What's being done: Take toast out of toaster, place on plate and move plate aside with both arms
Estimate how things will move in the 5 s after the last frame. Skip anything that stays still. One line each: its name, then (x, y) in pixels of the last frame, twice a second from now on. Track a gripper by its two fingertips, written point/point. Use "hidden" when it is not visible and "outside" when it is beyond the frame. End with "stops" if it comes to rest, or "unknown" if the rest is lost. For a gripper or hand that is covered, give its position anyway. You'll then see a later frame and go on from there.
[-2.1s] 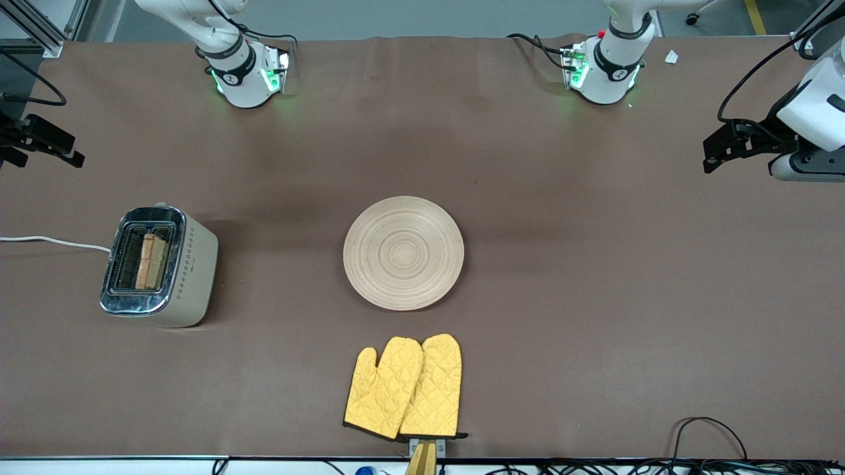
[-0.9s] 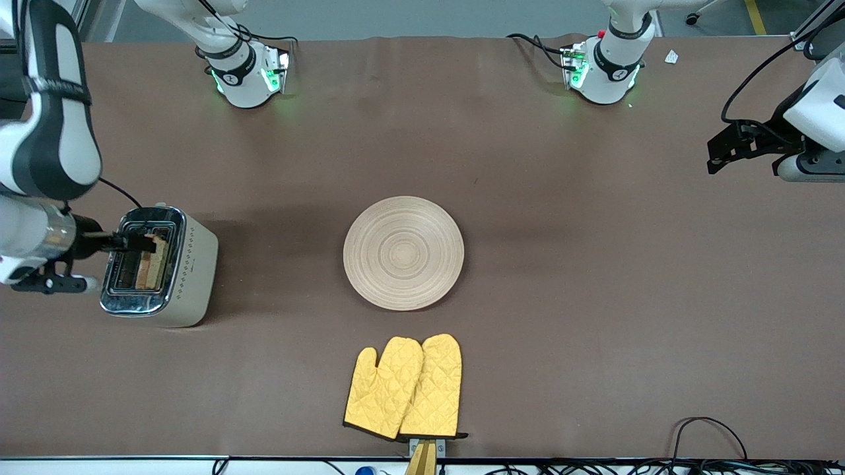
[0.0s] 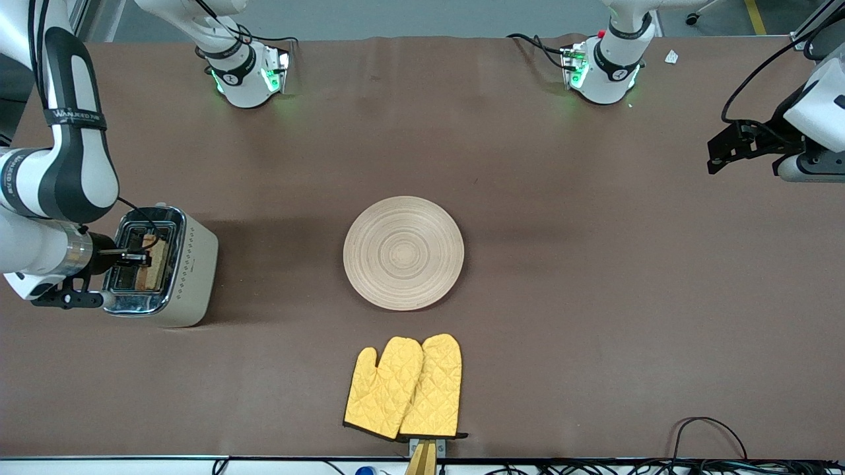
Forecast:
slice of toast: (154, 263) (137, 252) (176, 238) (314, 242) (367, 247) (388, 261) stops
robot's left gripper: (712, 169)/(771, 171) (711, 170)/(771, 171) (712, 170)/(771, 172) (714, 170)/(774, 171) (716, 170)/(777, 171) (716, 170)/(777, 171) (716, 171)/(776, 172) (696, 192)/(751, 194) (594, 246)/(630, 252) (508, 266)/(538, 273) (463, 268)/(485, 273)
robot's right gripper: (143, 261)/(147, 261) (108, 241)/(110, 241) (157, 229)/(160, 229) (317, 227)/(319, 227) (366, 242)/(370, 243) (363, 251)/(392, 258) (289, 265)/(331, 275) (153, 259)/(199, 269) (66, 209)/(115, 216) (40, 174)/(92, 176) (29, 167)/(84, 170)

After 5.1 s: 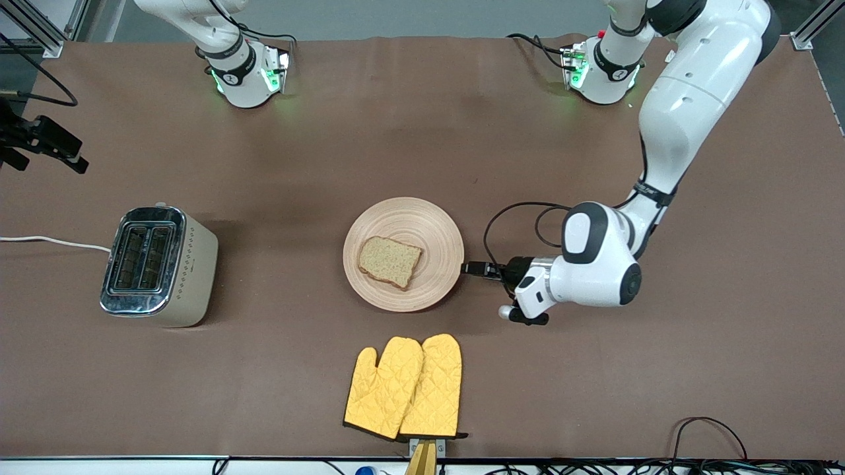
slice of toast: (389, 261) (389, 261) (389, 262) (401, 272) (458, 303) (550, 316) (597, 301) (609, 296) stops
round wooden plate: (403, 253) (403, 253) (403, 254) (415, 264) (474, 293) (567, 304) (612, 292) (623, 287) stops
robot's left gripper: (460, 268)/(481, 273) (452, 264)/(468, 268) (447, 257)/(452, 259) (458, 267)/(461, 268) (528, 292)/(529, 292) (624, 302)/(625, 303) (676, 286)/(676, 287) (673, 278)/(675, 283) (690, 283)/(699, 292) (702, 290)/(721, 296) (708, 285)/(741, 288)

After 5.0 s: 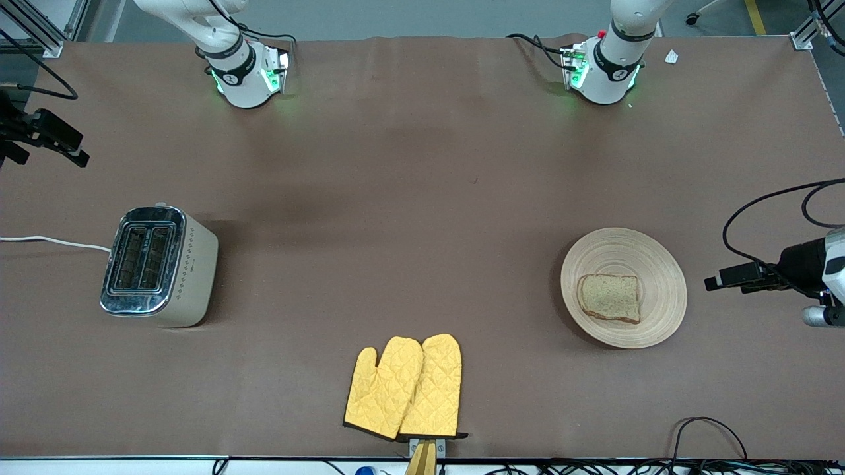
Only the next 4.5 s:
robot's left gripper: (708, 286)/(741, 289) (703, 256)/(747, 256) (705, 238)/(753, 234) (706, 237)/(754, 233) (716, 221)/(768, 216) (700, 217)/(754, 213) (706, 220)/(760, 213) (711, 222)/(763, 212) (703, 204)/(756, 194) (703, 161)/(759, 157)

